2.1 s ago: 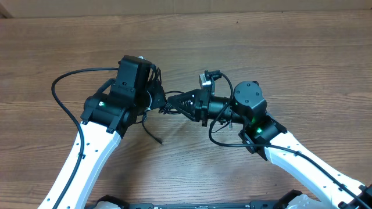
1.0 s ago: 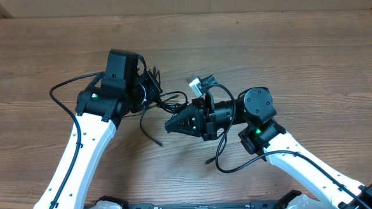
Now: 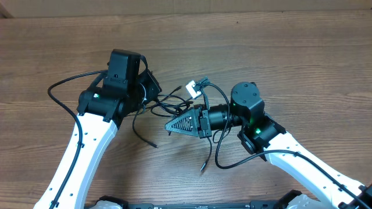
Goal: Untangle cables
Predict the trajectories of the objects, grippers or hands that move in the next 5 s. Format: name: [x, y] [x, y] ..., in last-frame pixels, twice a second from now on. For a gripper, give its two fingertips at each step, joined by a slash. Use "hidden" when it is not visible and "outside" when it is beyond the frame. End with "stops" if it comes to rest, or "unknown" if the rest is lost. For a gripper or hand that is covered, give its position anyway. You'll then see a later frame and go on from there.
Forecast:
black cable with slim silver tip: [162, 100] [162, 98] [164, 95] [171, 94] [175, 93] [175, 93] [172, 93] [163, 95] [155, 96] [151, 94] [147, 92]
long black USB cable: [179, 115] [165, 114] [162, 112] [168, 110] [172, 107] [172, 105] [171, 105] [168, 111] [165, 116] [160, 113] [154, 111]
short black cable: [147, 110] [148, 108] [151, 103] [163, 97] [169, 94] [168, 95] [163, 98] [153, 102] [142, 107] [139, 103] [135, 99]
robot's left gripper: [155, 88]/[155, 88] [155, 80]/[155, 80] [158, 77]/[158, 77] [173, 78]/[173, 78] [179, 80]/[179, 80] [183, 83]/[183, 83] [163, 84]/[163, 84] [158, 86]/[158, 86] [147, 89]/[148, 89] [157, 86]/[157, 86] [134, 75]/[134, 75]
robot's right gripper: [167, 126]/[167, 126] [166, 128]/[176, 128] [167, 109]/[175, 125] [171, 106]/[174, 118] [175, 102]/[177, 111] [177, 105]/[177, 105] [170, 105]/[170, 105] [166, 101]/[166, 101] [166, 104]/[166, 104] [166, 110]/[166, 110] [167, 131]/[167, 131]

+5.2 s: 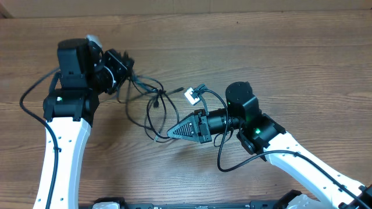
black cable with slim silver tip: [145, 91] [152, 85] [159, 86] [165, 90] [164, 92] [159, 95] [153, 98] [141, 95] [144, 92] [137, 90] [134, 86]
long black USB cable: [152, 110] [151, 103] [155, 104] [163, 108] [167, 111] [169, 116] [170, 121] [156, 122] [163, 119] [162, 119] [159, 119]
short black cable: [133, 98] [146, 91] [155, 91] [159, 94] [153, 98] [144, 103] [135, 107] [130, 110] [131, 106] [124, 105] [121, 99]
robot's left gripper: [133, 61]/[133, 61] [149, 60]/[150, 60] [164, 67]/[164, 67] [165, 71]/[165, 71] [165, 74]/[165, 74] [154, 81]/[155, 81] [140, 80]/[140, 80] [126, 81]/[126, 80] [131, 73]/[131, 73] [132, 69]/[132, 68] [124, 72]/[124, 72]
robot's right gripper: [169, 133]/[169, 133] [165, 119]/[178, 118] [165, 104]/[171, 110] [171, 102]/[176, 107] [174, 103]/[174, 103] [166, 97]/[166, 97] [166, 126]/[166, 126] [180, 132]/[180, 132] [195, 137]/[195, 137] [199, 140]/[199, 140] [184, 122]/[201, 136]

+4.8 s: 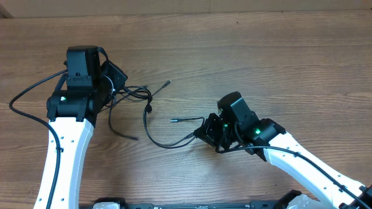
black cable with slim silver tip: [131, 88] [139, 83] [158, 80] [170, 83] [180, 88] [178, 90] [173, 91] [164, 93] [155, 94] [146, 96] [146, 96]
long black USB cable: [160, 119] [159, 118] [166, 116] [171, 116] [176, 117] [177, 119] [177, 122] [175, 126] [173, 129] [166, 131] [164, 131]
short black cable: [119, 105] [125, 92] [148, 86] [161, 87] [171, 90] [169, 92] [165, 95] [156, 99] [146, 103] [139, 106] [138, 106]
robot's left gripper: [119, 76]/[119, 76] [134, 71]/[134, 71] [159, 71]/[159, 71] [178, 74]/[178, 74] [186, 81]/[186, 81] [189, 85]/[189, 85] [163, 84]/[163, 84] [157, 84]/[157, 84] [142, 81]/[142, 81] [124, 83]/[124, 83] [124, 83]/[124, 83]
robot's right gripper: [196, 134]/[196, 134] [173, 112]/[186, 128] [172, 107]/[177, 126] [175, 106]/[177, 122] [178, 102]/[178, 112] [178, 107]/[178, 107] [175, 105]/[175, 105] [169, 98]/[169, 98] [165, 104]/[165, 104] [171, 119]/[172, 119] [197, 136]/[208, 151]

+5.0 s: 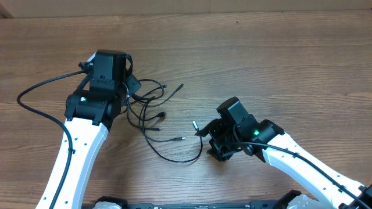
black cable with slim silver tip: [146, 96] [140, 96] [118, 92] [111, 97] [142, 99] [155, 99] stops
long black USB cable: [164, 131] [158, 131] [141, 127] [127, 130] [144, 124] [151, 122] stops
short black cable: [138, 106] [132, 107] [113, 102] [103, 107] [127, 105] [137, 105] stops
robot's left gripper: [124, 83]/[124, 83] [145, 88]/[145, 88] [114, 69]/[114, 69] [92, 81]/[92, 81] [138, 72]/[162, 72] [125, 82]/[156, 78] [112, 96]/[143, 87] [112, 100]/[143, 92] [118, 106]/[147, 97] stops
robot's right gripper: [197, 136]/[208, 151] [200, 127]/[218, 148] [201, 126]/[221, 144] [201, 126]/[221, 144] [203, 125]/[223, 144] [200, 126]/[222, 140] [208, 90]/[227, 106] [191, 74]/[211, 86] [175, 73]/[189, 86] [172, 75]/[180, 82] [181, 78]/[182, 78]

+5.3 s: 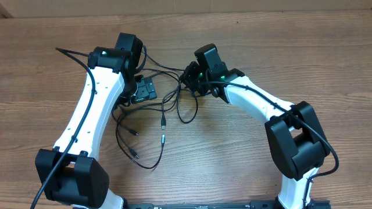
black cable with slim silver tip: [155, 99] [161, 94] [175, 87] [189, 82] [204, 78] [211, 77] [206, 79] [202, 80] [203, 80] [205, 79] [208, 77]
long black USB cable: [151, 122] [157, 119] [170, 113] [180, 111] [189, 110] [195, 110] [195, 110] [195, 112] [196, 112] [197, 110] [198, 108]
short black cable: [137, 105] [137, 105] [139, 107] [140, 110] [142, 112] stops
robot's left gripper: [118, 106]/[148, 98] [118, 106]/[148, 97] [118, 106]/[148, 97] [118, 106]/[148, 97] [120, 106]/[149, 98] [124, 104]/[153, 96] [156, 84]/[180, 92] [171, 82]/[181, 96] [188, 98]/[188, 98] [196, 91]/[197, 93] [186, 90]/[191, 101]
robot's right gripper: [182, 78]/[182, 78] [180, 63]/[180, 63] [194, 53]/[194, 53] [208, 45]/[208, 45] [236, 16]/[236, 16] [240, 27]/[240, 27] [228, 35]/[228, 35] [219, 41]/[219, 41] [219, 39]/[219, 39] [223, 36]/[223, 36] [231, 31]/[231, 31]

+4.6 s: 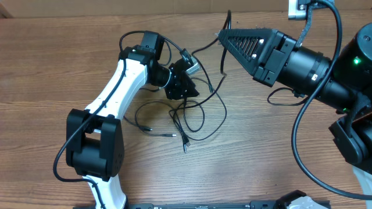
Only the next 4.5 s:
black cable with slim silver tip: [205, 78] [208, 77] [224, 70] [253, 59] [250, 52] [255, 51] [257, 51] [271, 49] [289, 60] [300, 85]
robot's left gripper: [195, 87]/[198, 94] [183, 90]/[190, 102] [178, 87]/[188, 102] [176, 88]/[187, 102] [176, 90]/[188, 103] [177, 91]/[196, 103] [168, 124]/[191, 134] [164, 131]/[186, 143] [169, 127]/[189, 141] [170, 127]/[191, 141]
robot's right gripper: [223, 36]/[223, 36] [232, 31]/[232, 31] [252, 18]/[252, 18] outside outside outside outside outside outside [325, 24]/[325, 24]

